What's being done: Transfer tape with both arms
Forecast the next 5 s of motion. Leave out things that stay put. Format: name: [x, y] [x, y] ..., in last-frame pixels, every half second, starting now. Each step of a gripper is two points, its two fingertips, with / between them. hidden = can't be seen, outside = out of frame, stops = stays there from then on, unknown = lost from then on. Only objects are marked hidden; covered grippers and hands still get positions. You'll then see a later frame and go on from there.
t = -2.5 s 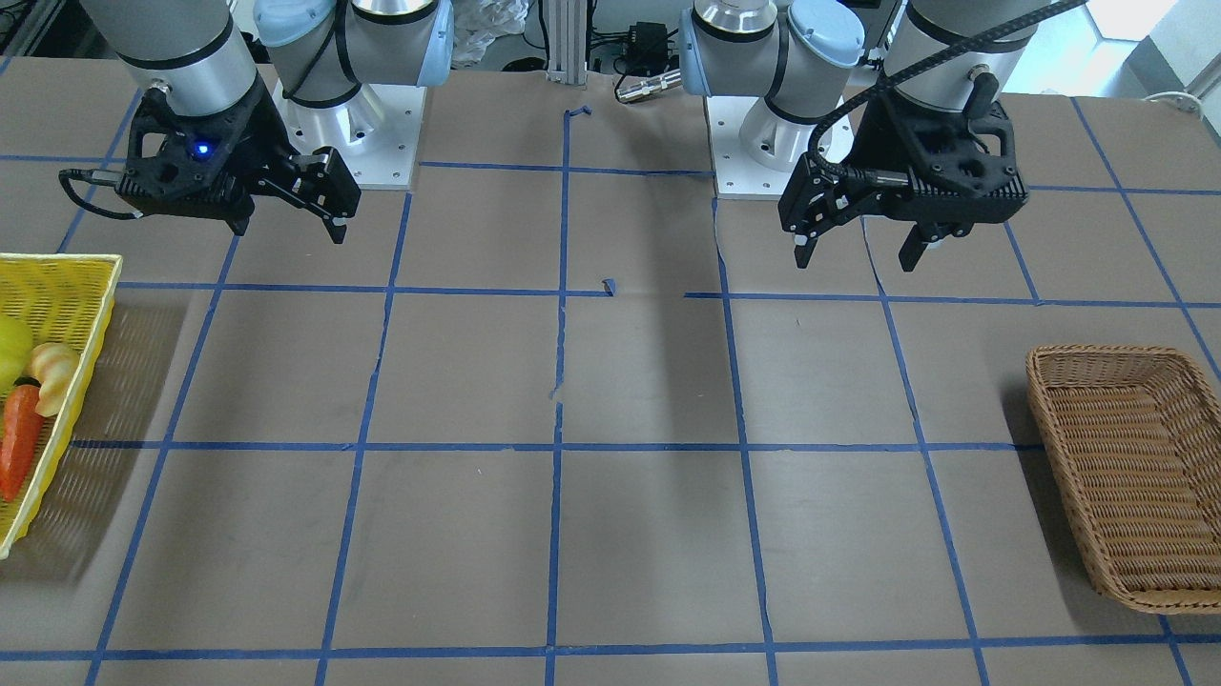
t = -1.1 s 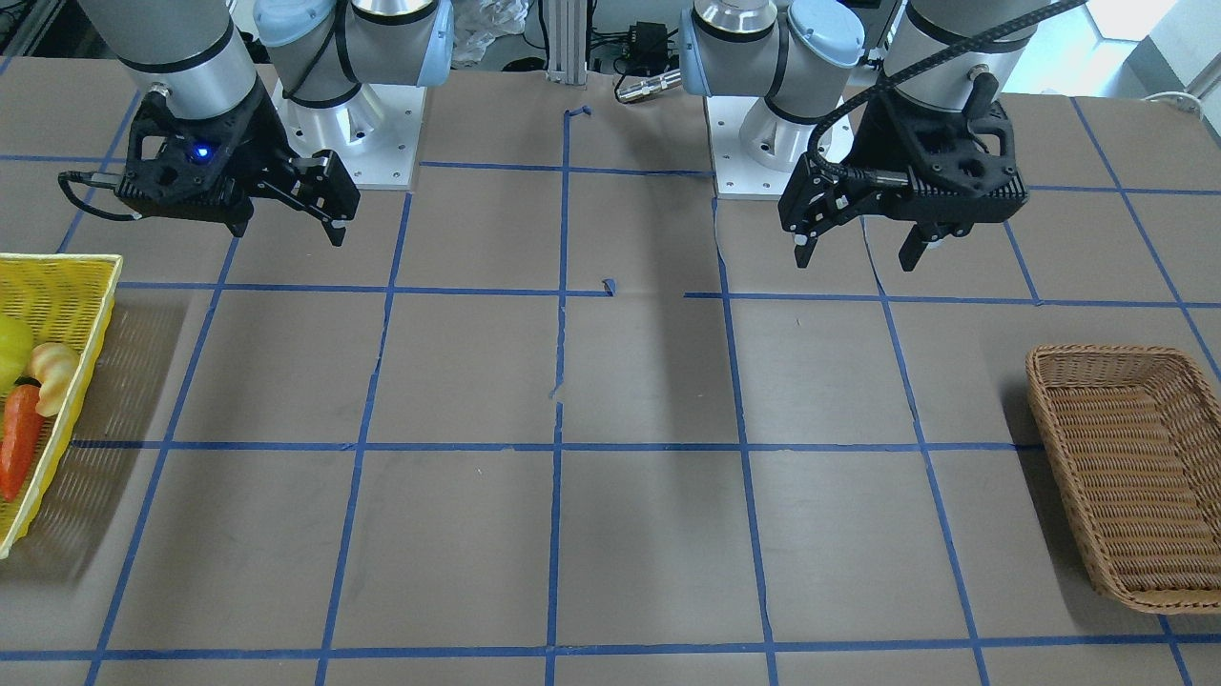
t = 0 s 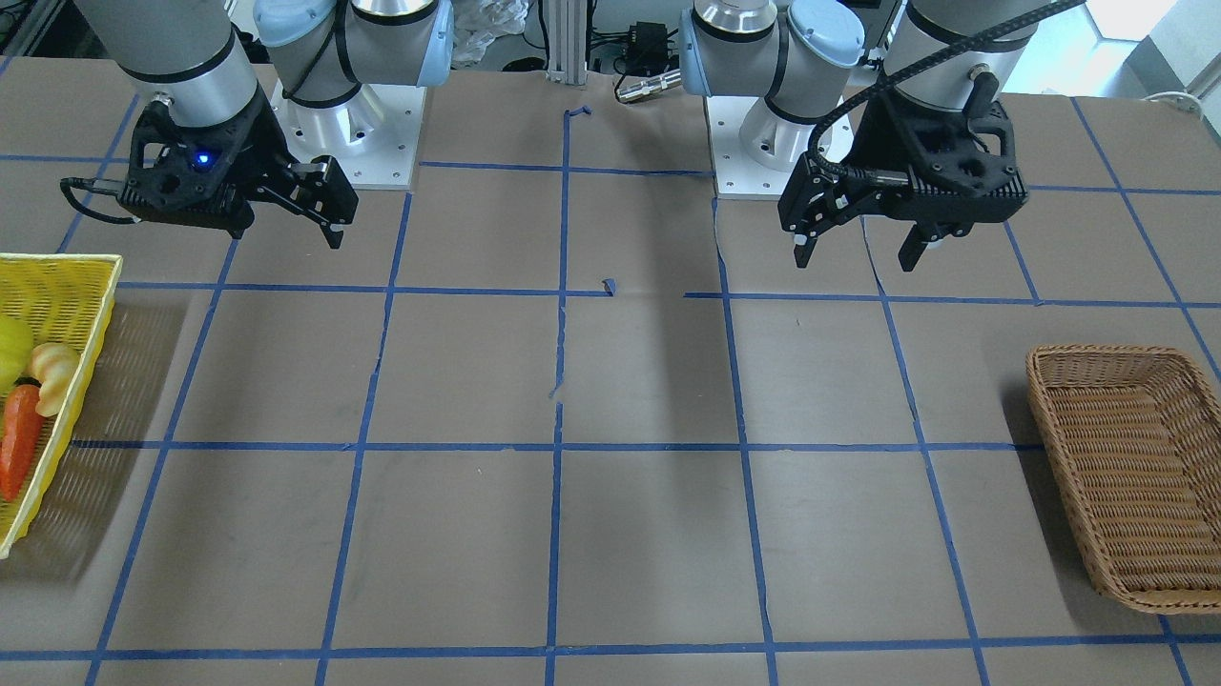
yellow tape roll: [2, 351] [2, 351] [2, 351] [2, 351] [1, 349] [0, 348] [17, 343] [57, 335] [209, 351] [398, 375] [543, 392]
robot's right gripper: [334, 242]/[245, 233] [268, 274]/[182, 259] [75, 290]/outside [0, 312]/outside [16, 333]/outside [17, 344]/outside outside [67, 312]/[49, 314] [286, 339]/[268, 337] [504, 372]/[487, 369] [596, 392]/[580, 389]

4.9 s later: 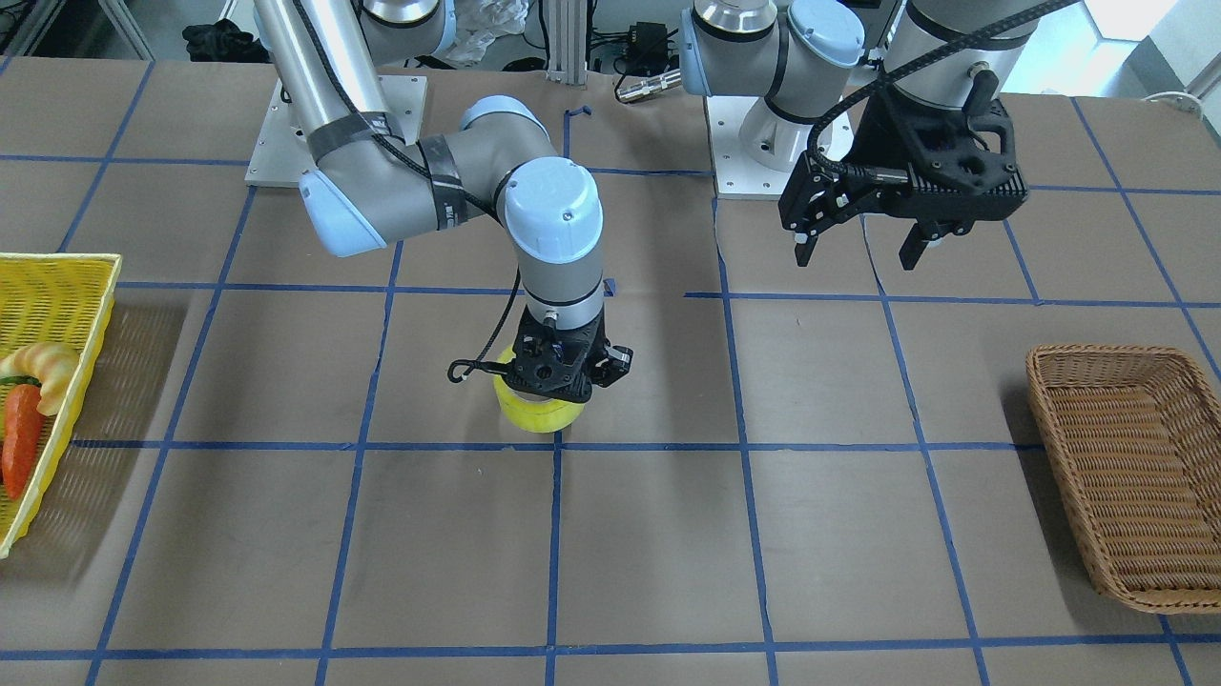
yellow tape roll: [540, 393] [552, 392] [564, 391] [570, 391] [570, 391] [570, 391] [570, 391] [572, 391] [606, 391] [654, 392] [852, 410]
robot's left gripper: [899, 264]/[803, 261] [897, 264]/[802, 262] [894, 266]/[799, 264] [803, 280]/[716, 279] [689, 318]/[615, 319] [638, 352]/[570, 352] [633, 391]/[571, 393] [623, 400]/[587, 402] [640, 385]/[625, 386] [699, 380]/[683, 381] [864, 383]/[846, 381]
robot's right gripper: [584, 389]/[568, 386] [621, 393]/[590, 388] [604, 385]/[535, 373] [455, 354]/[375, 342] [342, 274]/[253, 274] [315, 219]/[221, 220] stops

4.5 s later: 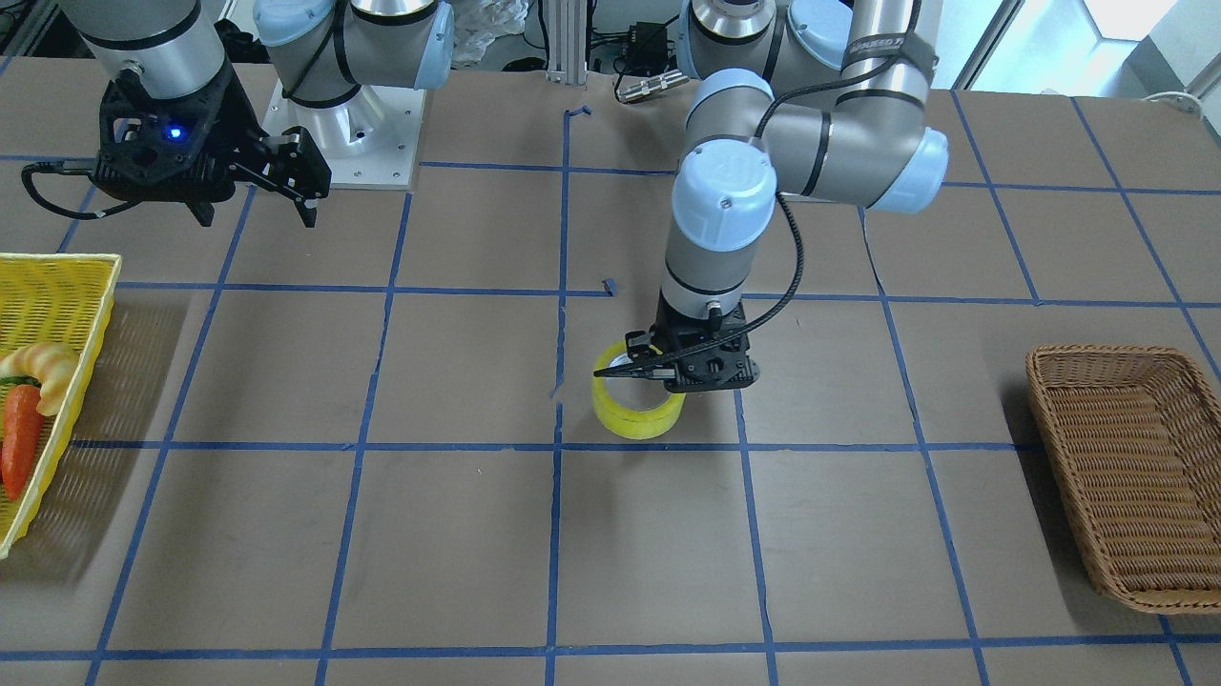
yellow tape roll: [637, 391] [836, 409] [1034, 427] [1151, 456] [1161, 480] [1137, 495] stops
robot's left gripper: [689, 381]/[672, 382] [847, 379]/[829, 377] [1088, 427]/[1070, 425] outside/[1219, 459] [1213, 493]/[1197, 489] [1200, 498]/[1176, 492] [1213, 469]/[1145, 452] [1075, 390]/[1000, 383] [929, 301]/[842, 294] [874, 295]/[787, 291] [866, 286]/[773, 283]
robot's right gripper: [309, 221]/[215, 220] [309, 222]/[214, 220] [309, 222]/[215, 221] [310, 222]/[216, 221] [311, 222]/[217, 222] [312, 223]/[218, 223] [304, 225]/[209, 224] [308, 229]/[212, 230] [296, 238]/[200, 237] stops

